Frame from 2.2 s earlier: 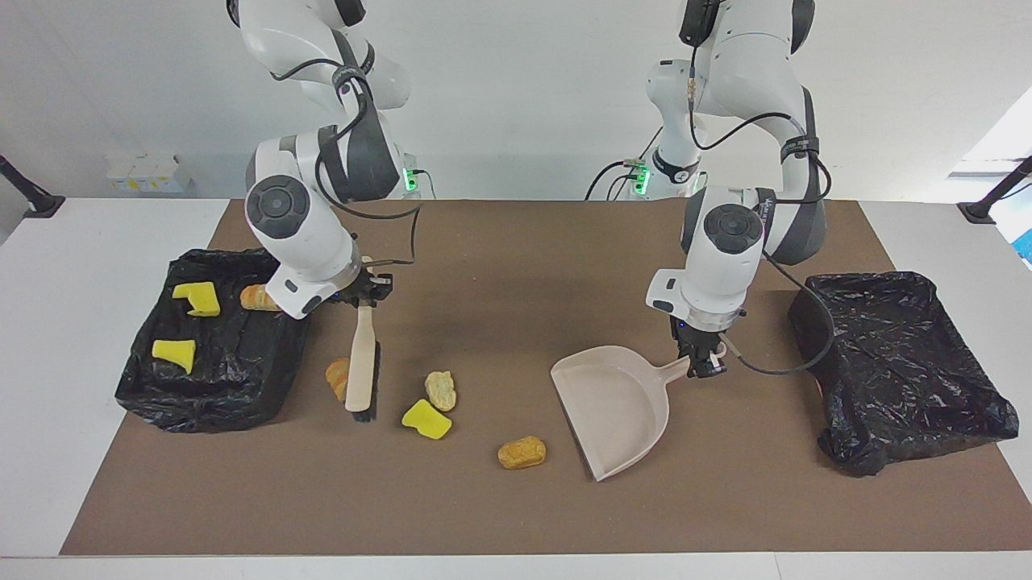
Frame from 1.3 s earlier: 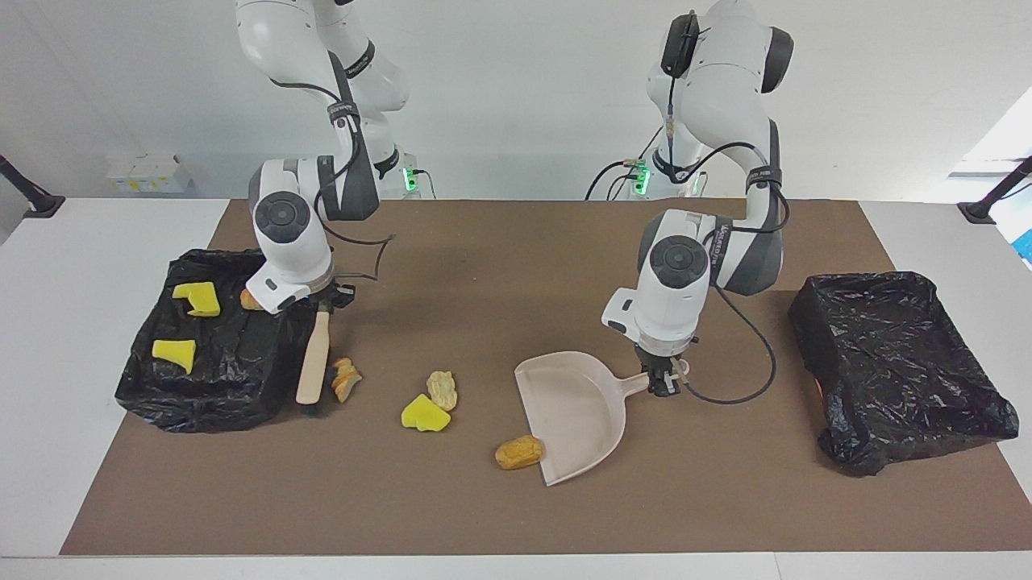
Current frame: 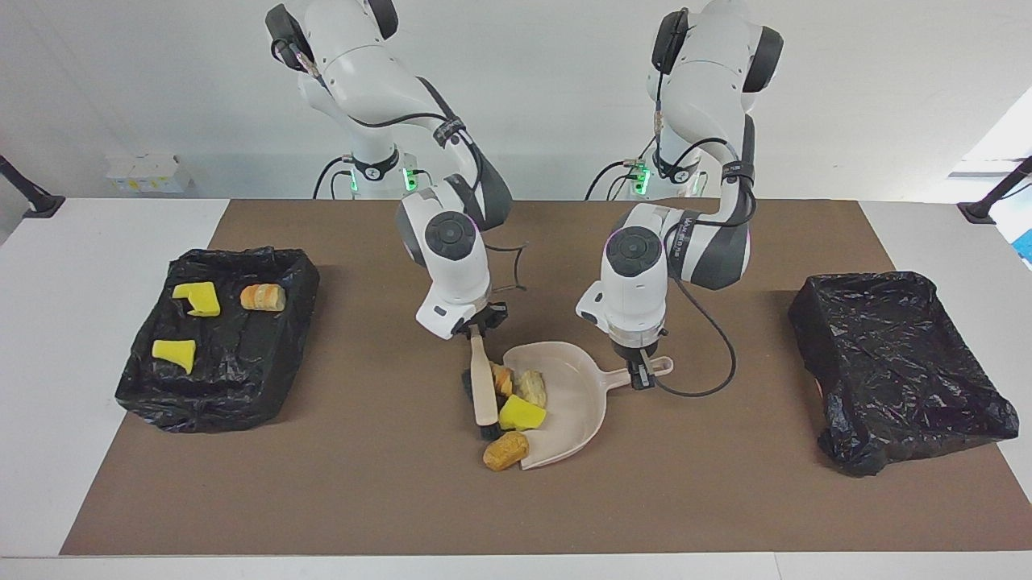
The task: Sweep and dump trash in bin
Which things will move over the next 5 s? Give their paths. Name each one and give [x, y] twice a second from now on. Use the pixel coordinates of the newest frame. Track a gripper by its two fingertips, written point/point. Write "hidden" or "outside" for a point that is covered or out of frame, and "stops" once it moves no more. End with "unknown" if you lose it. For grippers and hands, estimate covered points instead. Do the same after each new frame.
beige hand brush: [482, 383] [517, 374] [483, 398] [466, 419] [514, 395] [500, 383] [492, 348] [511, 290] [540, 274] [539, 268] [537, 263]
pale pink dustpan: [561, 400] [561, 400] [562, 400] [563, 398] [566, 395] [574, 388] [609, 367] [660, 340] [771, 330] [873, 326] [932, 321]
orange striped croissant piece: [500, 379] [551, 375] [550, 377] [552, 376] [555, 371] [562, 362] [596, 342] [645, 317] [750, 306] [846, 303] [899, 299]
pale cream food scrap: [531, 387] [579, 385] [581, 386] [583, 384] [585, 377] [591, 371] [625, 353] [674, 327] [787, 314] [888, 311] [942, 307]
yellow sponge piece: [521, 414] [568, 415] [572, 417] [577, 415] [580, 406] [586, 395] [621, 376] [671, 350] [785, 338] [890, 337] [940, 334]
golden brown nugget: [505, 449] [505, 451] [505, 456] [519, 451] [569, 432] [582, 422] [616, 401] [666, 374] [787, 367] [893, 364] [938, 360]
robot's left gripper: [633, 371]/[638, 385] [634, 372]/[638, 385] [634, 370]/[640, 383] [636, 362]/[643, 375] [636, 357]/[643, 370] [642, 356]/[649, 369] [672, 334]/[677, 346] [741, 313]/[748, 326] [854, 299]/[865, 312] [964, 295]/[976, 308] outside
robot's right gripper: [470, 336]/[482, 334] [513, 323]/[525, 321] [466, 350]/[479, 348] [454, 377]/[466, 374] [501, 345]/[513, 341] [493, 335]/[504, 332] [460, 289]/[473, 286] [502, 244]/[514, 244] [530, 239]/[541, 238] [524, 238]/[543, 237] [495, 219]/[537, 219]

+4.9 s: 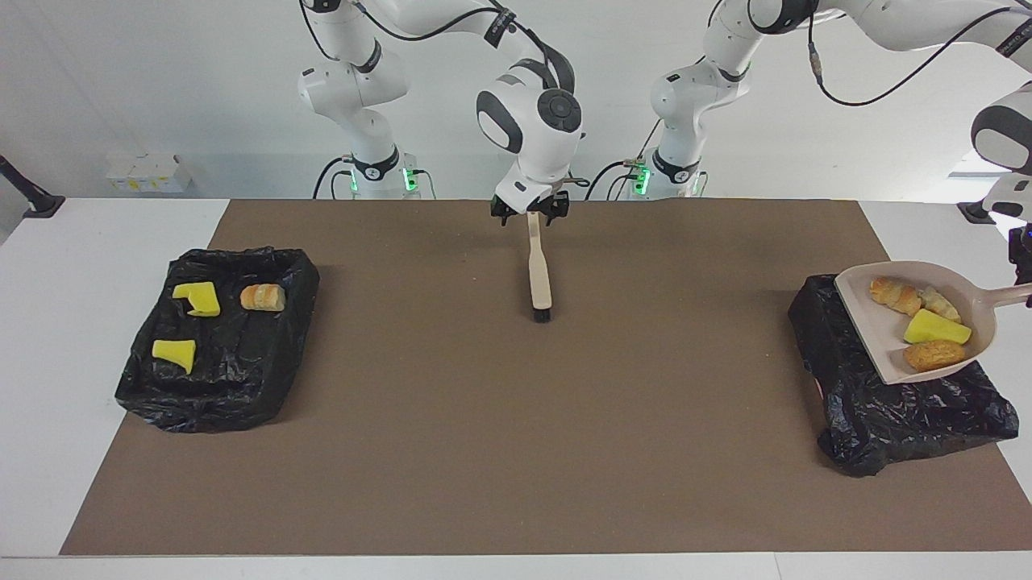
pale pink dustpan: [922, 317] [962, 335] [984, 337] [999, 317] [973, 298] [844, 333] [738, 352] [655, 385] [606, 406] [578, 416] [561, 419]
orange striped croissant piece: [895, 295] [911, 312] [896, 350] [890, 377] stops
pale cream food scrap: [937, 303] [959, 320] [870, 328] stops
yellow sponge piece: [935, 329] [954, 349] [927, 377] [938, 373] stops
golden brown nugget: [934, 354] [954, 378] [964, 383] [933, 411] stops
robot's left gripper: [1025, 288]/outside outside outside outside outside [912, 256]/[930, 266] [788, 273]/[805, 280] [664, 312]/[680, 315] [602, 332]/[618, 333] [565, 356]/[581, 356] [545, 349]/[561, 349]
robot's right gripper: [504, 223]/[545, 223] [445, 218]/[493, 215] [359, 239]/[412, 232] [295, 245]/[350, 243] [254, 244]/[311, 242] [229, 240]/[286, 240] [237, 235]/[294, 235] stops

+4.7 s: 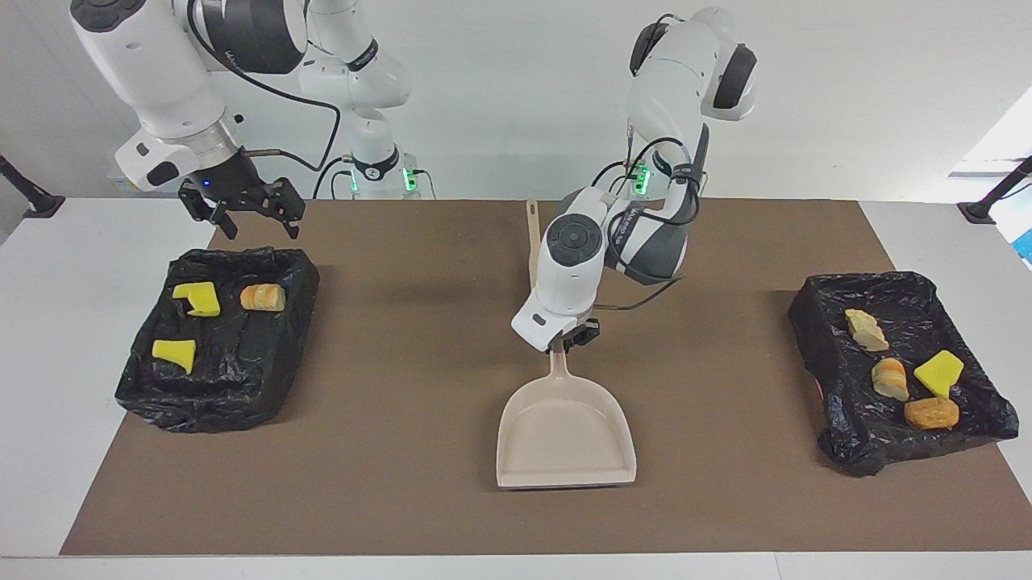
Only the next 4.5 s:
robot's left gripper: [550, 351]/[565, 350] [542, 348]/[558, 348] [540, 348]/[555, 348] [537, 349]/[556, 348] [530, 345]/[572, 344] [582, 321]/[632, 318] [668, 279]/[723, 282] [740, 237]/[797, 239] [782, 215]/[840, 219] [782, 214]/[841, 217]

